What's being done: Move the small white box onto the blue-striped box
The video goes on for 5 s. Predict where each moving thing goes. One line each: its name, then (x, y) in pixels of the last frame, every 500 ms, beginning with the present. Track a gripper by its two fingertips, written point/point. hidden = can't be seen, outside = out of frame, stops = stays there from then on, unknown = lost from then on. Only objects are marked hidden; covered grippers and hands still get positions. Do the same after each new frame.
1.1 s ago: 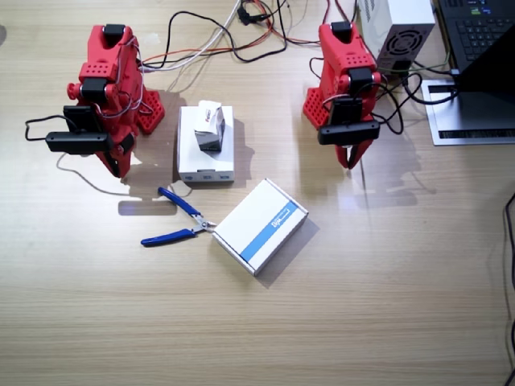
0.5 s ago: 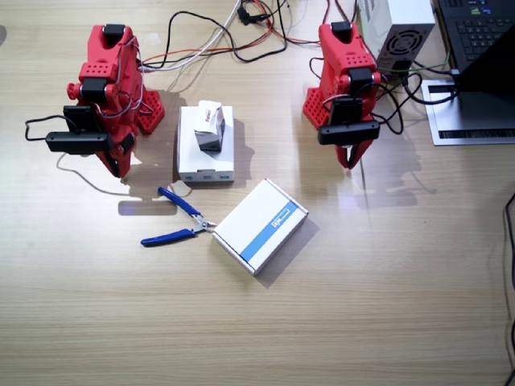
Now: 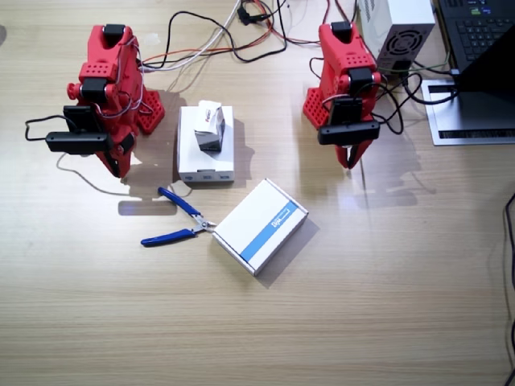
small white box: (209, 126) (209, 126) (209, 126) (209, 126) (209, 126) (227, 149) (250, 178) (259, 194) (258, 201) (257, 207) (257, 207)
robot's left gripper: (351, 170)/(351, 170) (352, 164)/(352, 164) (302, 125)/(291, 124) (260, 118)/(222, 109) (233, 120)/(199, 109) (223, 137)/(198, 130) (237, 160)/(224, 159) (272, 208)/(258, 209) (271, 203)/(236, 206) (351, 168)/(351, 168) (350, 169)/(350, 169)

